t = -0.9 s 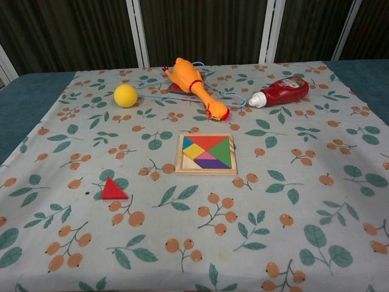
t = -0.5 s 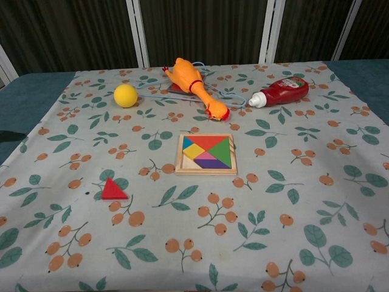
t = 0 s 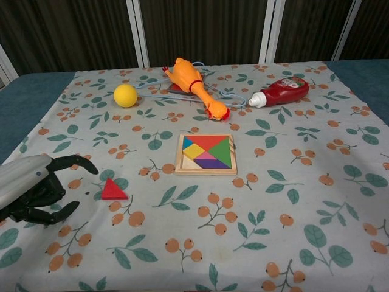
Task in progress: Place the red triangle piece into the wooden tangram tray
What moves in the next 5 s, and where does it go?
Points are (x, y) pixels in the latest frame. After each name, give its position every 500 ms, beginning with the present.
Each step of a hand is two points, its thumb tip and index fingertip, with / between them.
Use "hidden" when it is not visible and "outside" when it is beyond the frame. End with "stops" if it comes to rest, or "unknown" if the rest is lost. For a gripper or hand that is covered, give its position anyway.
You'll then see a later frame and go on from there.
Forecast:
red triangle piece: (113, 190) (113, 190) (113, 190) (111, 185) (137, 164) (182, 154) (200, 153) (199, 156) (194, 159) (192, 160) (191, 161)
robot hand: (78, 203)/(97, 173) (111, 198)/(126, 172) (117, 201)/(129, 181) (115, 194)/(122, 182) (141, 173)/(147, 163) (187, 161)/(191, 150) (206, 159)/(208, 150) (205, 162)/(207, 153) (200, 164)/(203, 155) (197, 164)/(200, 154) (194, 164)/(198, 155)

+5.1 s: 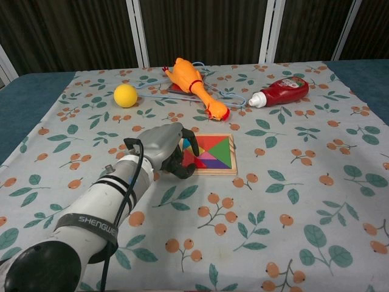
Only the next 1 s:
robot hand: (194, 164)/(198, 156) (191, 165)/(193, 158) (187, 158)/(198, 131)

